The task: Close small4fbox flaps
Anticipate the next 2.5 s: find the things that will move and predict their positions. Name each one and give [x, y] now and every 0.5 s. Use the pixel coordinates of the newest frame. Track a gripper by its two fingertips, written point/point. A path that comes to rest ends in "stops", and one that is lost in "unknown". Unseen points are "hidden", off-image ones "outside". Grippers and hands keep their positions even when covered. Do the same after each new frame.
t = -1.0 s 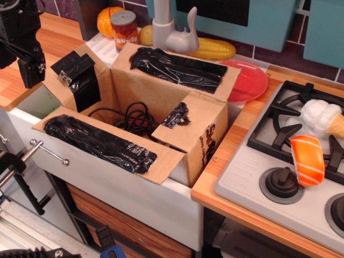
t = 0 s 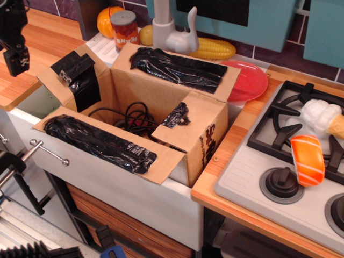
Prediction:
taped cardboard box flap: [74, 74] [74, 74] [74, 74] [78, 73] [92, 76] [97, 87]
black robot gripper: [15, 76]/[21, 73] [27, 72]/[33, 69] [38, 80]/[43, 76] [51, 78]/[56, 74] [81, 78]/[87, 75] [96, 91]/[102, 88]

